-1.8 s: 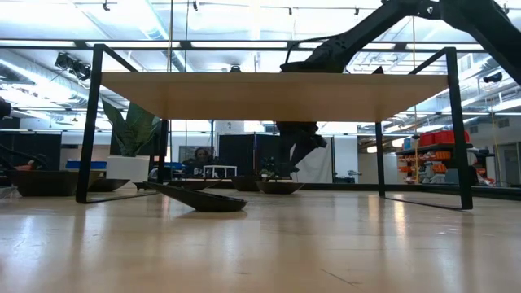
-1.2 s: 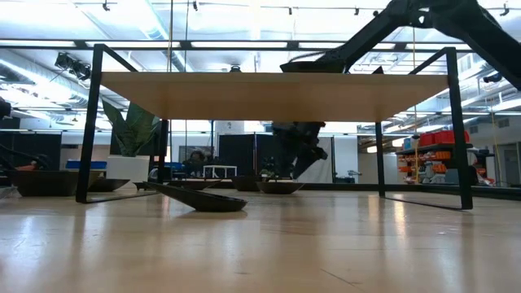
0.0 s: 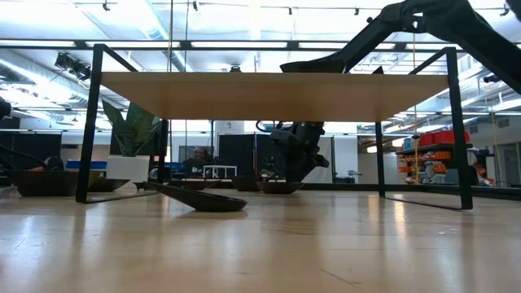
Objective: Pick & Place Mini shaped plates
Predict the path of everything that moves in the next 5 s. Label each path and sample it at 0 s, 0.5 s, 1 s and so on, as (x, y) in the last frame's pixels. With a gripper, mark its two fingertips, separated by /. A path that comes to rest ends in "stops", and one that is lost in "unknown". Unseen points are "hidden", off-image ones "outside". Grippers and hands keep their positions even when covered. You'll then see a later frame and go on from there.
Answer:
black oval mini plate: (280, 187) (281, 187) (279, 175) (276, 144) hidden (236, 24) (220, 21) (200, 28) (184, 50) (185, 55) (185, 69)
robot's right gripper: (286, 185)/(290, 187) (288, 186)/(289, 186) (287, 176)/(287, 176) (286, 143)/(286, 143) (272, 96)/(272, 96) (245, 38)/(245, 38) (228, 25)/(228, 25) (203, 35)/(203, 35) (194, 62)/(194, 62) (195, 63)/(195, 64) (199, 67)/(198, 71)

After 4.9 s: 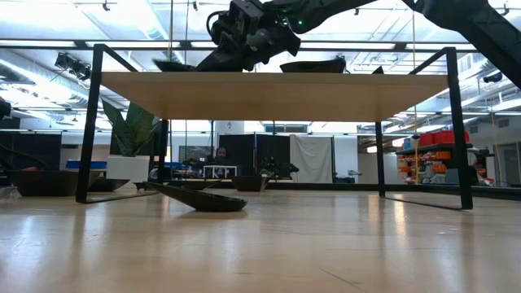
robot's right gripper: (199, 66)/(199, 70) (199, 65)/(198, 73) (203, 69)/(205, 77) (229, 61)/(230, 66) (304, 51)/(304, 52) (359, 45)/(359, 45) (392, 28)/(392, 28) (421, 33)/(421, 33) (452, 22)/(452, 22) (467, 12)/(467, 12) (475, 5)/(475, 5)

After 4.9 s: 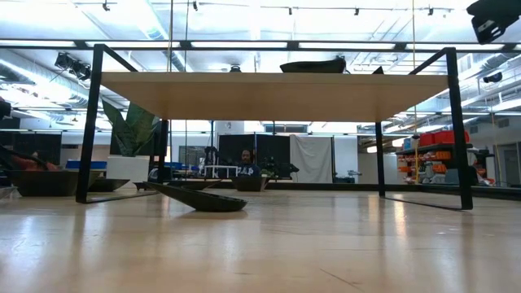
robot's right gripper: (473, 7)/(473, 7) outside stops

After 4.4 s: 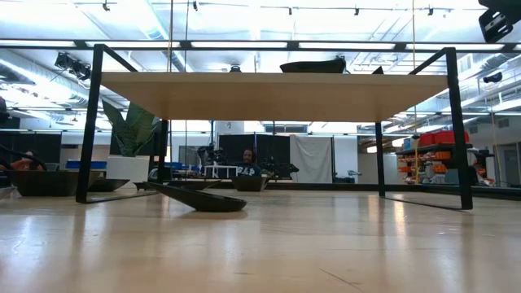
robot's left gripper: outside outside outside outside (200, 2)/(200, 1) (210, 31)/(210, 30) (222, 46)/(223, 45) (228, 63)/(233, 56) (246, 71)/(254, 61) (247, 110)/(256, 101) (244, 136)/(254, 129)

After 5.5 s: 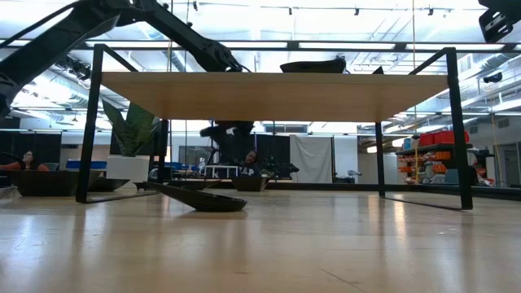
black square mini dish: (250, 183) (250, 183) (250, 183) (250, 183) (250, 183) (246, 183) (251, 181) (269, 147) hidden (288, 50) (282, 40)
robot's left gripper: (234, 162)/(247, 159) (234, 177)/(246, 174) (233, 186)/(245, 184) (236, 185)/(243, 184) (237, 185)/(241, 185) (239, 185)/(240, 184) (246, 172)/(246, 172) (260, 129)/(261, 129) (272, 100)/(272, 100) (289, 75)/(289, 75) (283, 40)/(283, 40)

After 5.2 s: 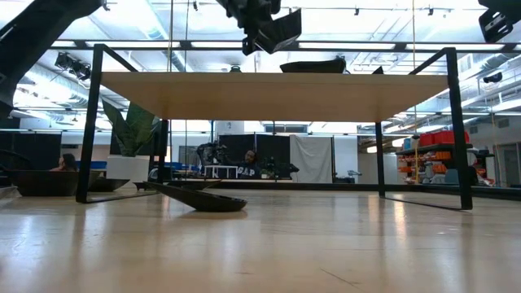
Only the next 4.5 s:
black square mini dish: (278, 33) (291, 21) (305, 35) (309, 44) (307, 45) (307, 47) (313, 65) stops
robot's left gripper: (282, 39)/(282, 39) (298, 22)/(298, 22) (316, 43)/(316, 43) (318, 55)/(318, 54) (314, 57)/(314, 57) (313, 60)/(313, 60) (314, 64)/(314, 54) (292, 70)/(293, 60) (281, 77)/(283, 68) (300, 67)/(301, 59)

